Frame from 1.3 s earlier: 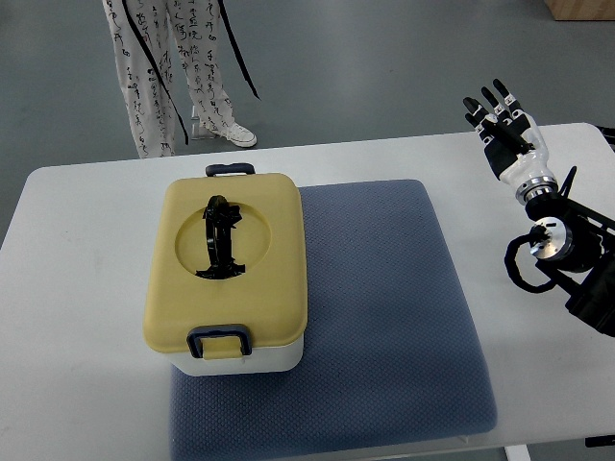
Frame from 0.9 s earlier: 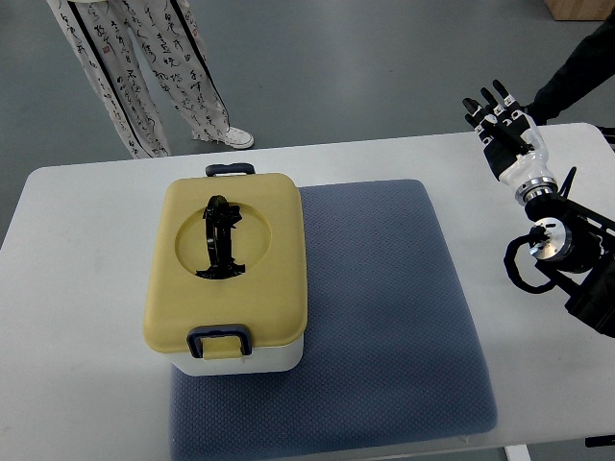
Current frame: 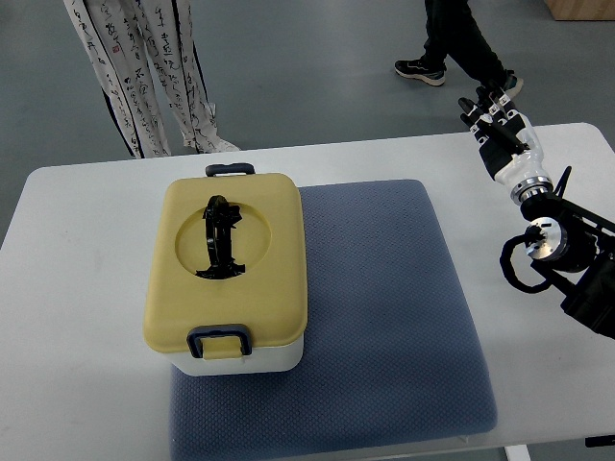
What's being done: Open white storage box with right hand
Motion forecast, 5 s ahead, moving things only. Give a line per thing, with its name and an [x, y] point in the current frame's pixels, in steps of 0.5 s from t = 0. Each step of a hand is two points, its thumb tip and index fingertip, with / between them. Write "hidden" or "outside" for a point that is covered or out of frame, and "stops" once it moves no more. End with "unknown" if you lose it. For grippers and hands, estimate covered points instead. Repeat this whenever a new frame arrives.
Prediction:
yellow lid with black handle: [227, 261] [227, 261] [227, 261] [227, 261] [227, 261] [227, 261] [227, 261] [227, 261] [227, 259] [243, 223] [301, 148]
white and black robot hand: [481, 126]/[494, 87] [439, 110]/[443, 59] [396, 94]/[392, 30] [344, 97]/[317, 24] [271, 170]/[174, 111] [258, 226]/[160, 198] [248, 248]/[170, 239] [240, 245]/[188, 245] [235, 239]/[198, 246] [252, 198]/[222, 204] [317, 119]/[285, 116]

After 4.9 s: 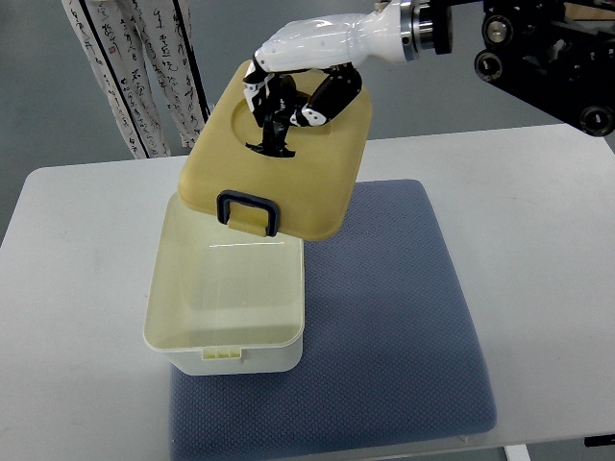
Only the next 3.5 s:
yellow lid with black handle: [277, 151] [403, 137] [404, 189] [388, 224] [375, 248] stops
white and black robot hand: [293, 120]/[259, 117] [420, 113]/[396, 112] [422, 169]/[399, 162] [401, 209]/[366, 187] [381, 231]/[337, 187] [384, 186]/[364, 111] [421, 129]/[437, 61] [455, 131]/[459, 75]

